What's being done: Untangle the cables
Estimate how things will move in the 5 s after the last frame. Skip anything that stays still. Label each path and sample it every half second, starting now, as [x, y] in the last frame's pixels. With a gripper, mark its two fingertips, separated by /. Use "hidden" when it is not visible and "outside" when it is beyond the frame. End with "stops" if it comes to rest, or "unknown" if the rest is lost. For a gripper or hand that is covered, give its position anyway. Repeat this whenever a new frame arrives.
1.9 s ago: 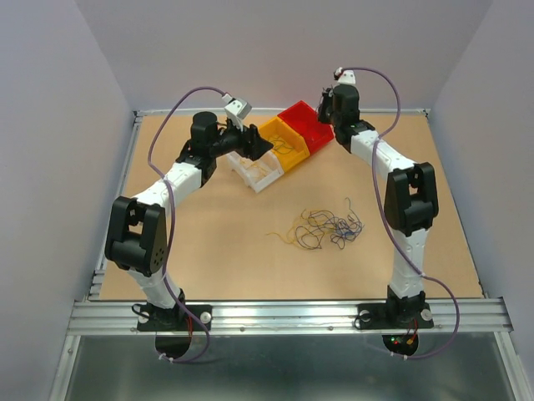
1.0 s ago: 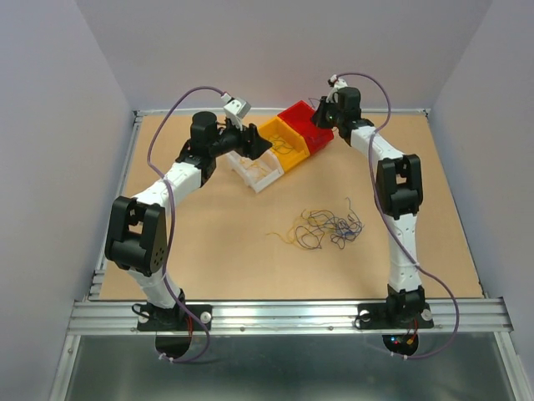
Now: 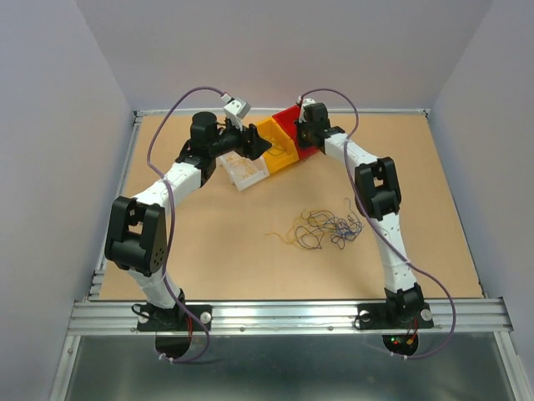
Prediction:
thin purple cable: [304, 143] [307, 149] [309, 153] stops
robot's right gripper: [300, 142]/[300, 142] [308, 157]/[308, 157] [304, 135]/[313, 134] [315, 131]/[328, 130] [323, 145]/[335, 144] [329, 155]/[329, 155] [318, 140]/[318, 140] [308, 148]/[309, 148] [308, 134]/[323, 132] [305, 161]/[318, 159] [300, 167]/[315, 165]

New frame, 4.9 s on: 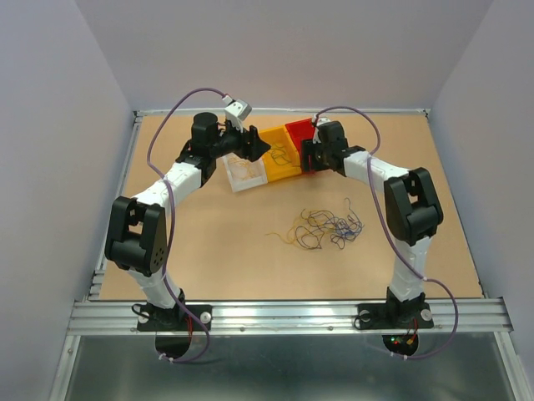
joined white, yellow and red bins: [279, 155] [279, 152] [277, 150] [277, 150] [277, 150] [277, 150] [277, 149] [276, 147] [271, 140] stops
thin purple cable: [309, 157] [308, 153] [306, 149] [306, 149] [306, 149] [306, 149] [306, 148] [304, 145] [300, 135] stops
robot's left gripper: [256, 137]/[270, 146] [256, 137]/[270, 146] [256, 137]/[270, 146] [256, 137]/[270, 146] [256, 137]/[270, 147] [256, 137]/[270, 147] [256, 137]/[270, 147] [256, 137]/[270, 147] [256, 136]/[270, 145] [241, 118]/[262, 127] [236, 117]/[256, 128]
robot's right gripper: [301, 166]/[315, 164] [302, 163]/[307, 162] [304, 159]/[304, 159] [299, 133]/[302, 132] [296, 153]/[310, 151] [294, 151]/[309, 150] [295, 151]/[305, 151] [300, 158]/[302, 158] [300, 158]/[305, 158] [292, 147]/[308, 147] [293, 146]/[302, 146]

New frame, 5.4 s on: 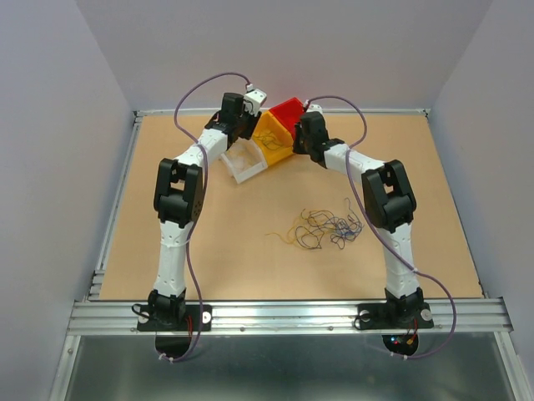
joined white, yellow and red bins: [270, 140] [269, 140] [265, 143] [259, 149] [257, 151] [255, 156] [253, 161] stops
thin purple cable: [297, 133] [295, 133] [292, 135] [286, 139] [284, 142] [285, 150] [286, 158] stops
robot's left gripper: [244, 126]/[251, 130] [247, 129]/[249, 129] [249, 135]/[250, 135] [249, 141]/[250, 142] [253, 148]/[254, 149] [257, 151]/[258, 151] [260, 152]/[261, 153] [262, 151]/[262, 152] [262, 151]/[263, 152] [260, 145]/[261, 145] [237, 119]/[246, 125]
robot's right gripper: [296, 144]/[298, 144] [299, 143]/[299, 143] [295, 142]/[301, 142] [287, 140]/[297, 140] [280, 142]/[290, 142] [272, 151]/[281, 150] [276, 166]/[276, 166] [281, 144]/[281, 144] [280, 136]/[280, 136] [284, 151]/[284, 151] [284, 138]/[293, 137]

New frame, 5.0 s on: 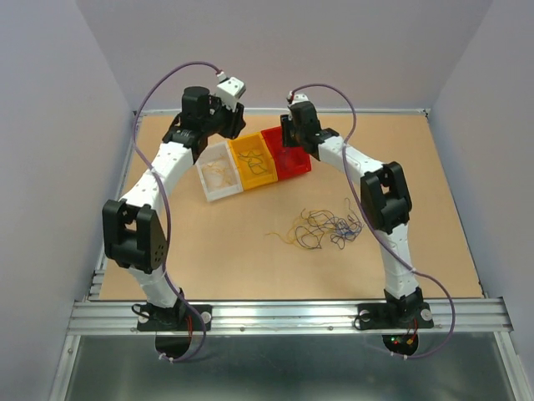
joined white, yellow and red bins: [253, 162] [253, 162] [253, 162] [265, 163] [275, 164] stops
tangle of colored cables: [322, 228] [322, 228] [322, 228] [322, 228] [322, 228] [322, 228] [322, 228] [322, 228] [323, 228] [324, 231] [280, 198]
thin purple cable: [285, 160] [285, 160] [285, 160] [296, 162] [306, 160] stops
thin dark purple cable: [327, 223] [327, 223] [327, 223] [327, 223] [327, 223] [327, 223] [327, 223] [327, 223] [325, 214] [324, 194] [296, 150]
robot's left gripper: [237, 119]/[246, 125] [209, 138]/[226, 146] [199, 138]/[217, 144] [202, 139]/[220, 146] [224, 152]/[240, 163] [275, 170]/[289, 193] [322, 191]/[326, 214] [328, 211]/[327, 225] [326, 213]/[326, 213] [318, 167]/[318, 167] [302, 90]/[302, 90]
robot's right gripper: [284, 138]/[293, 137] [292, 143]/[307, 141] [305, 155]/[310, 154] [317, 162]/[321, 161] [322, 152]/[339, 151] [331, 168]/[354, 171] [354, 183]/[374, 191] [359, 186]/[379, 194] [365, 185]/[383, 194] [343, 191]/[360, 194] [309, 205]/[323, 202]

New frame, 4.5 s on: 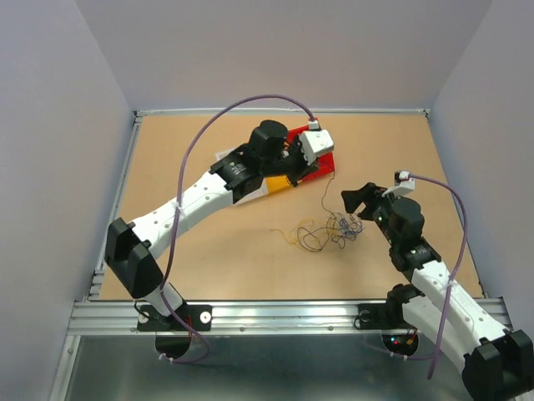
tangle of colored cables: [324, 231] [280, 198] [264, 191] [303, 234] [285, 229] [287, 227] [290, 227] [291, 228] [292, 231] stops
thin dark purple cable: [324, 194] [296, 149] [282, 125] [302, 149] [310, 149] [309, 136] [310, 134] [303, 119] [275, 115] [277, 116] [306, 111]
robot's left gripper: [318, 167]/[318, 167] [302, 90]/[302, 90] [297, 74]/[297, 74] [313, 104]/[313, 104] [323, 99]/[323, 99] [314, 78]/[314, 78] [314, 79]/[314, 79] [308, 70]/[308, 70] [261, 32]/[261, 32] [287, 91]/[287, 91] [311, 86]/[311, 86]
robot's right gripper: [342, 191]/[360, 194] [309, 205]/[323, 202] [298, 199]/[312, 191] [296, 200]/[309, 183] [296, 199]/[296, 199] [299, 215]/[302, 212] [301, 205]/[317, 190] [292, 186]/[299, 181] [303, 217]/[303, 217] [308, 206]/[325, 199] [329, 190]/[348, 189]

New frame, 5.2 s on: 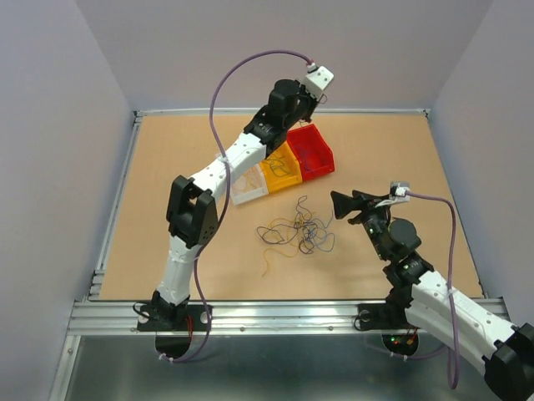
thin dark purple cable: [310, 119] [312, 131] [314, 142] [315, 150] [313, 153] stops
robot's left gripper: [314, 96]/[314, 96] [311, 118]/[311, 118] [310, 153]/[310, 153] [317, 158]/[317, 158] [315, 150]/[315, 150] [322, 128]/[322, 144] [295, 109]/[305, 134] [284, 173]/[289, 198] [285, 182]/[290, 207] [294, 196]/[297, 218] [296, 200]/[297, 221]
robot's right gripper: [333, 190]/[352, 190] [339, 191]/[358, 192] [339, 192]/[359, 193] [344, 193]/[363, 193] [347, 193]/[365, 193] [345, 194]/[364, 194] [333, 201]/[352, 202] [313, 212]/[324, 210] [308, 206]/[310, 206] [310, 197]/[310, 197] [312, 195]/[312, 195]

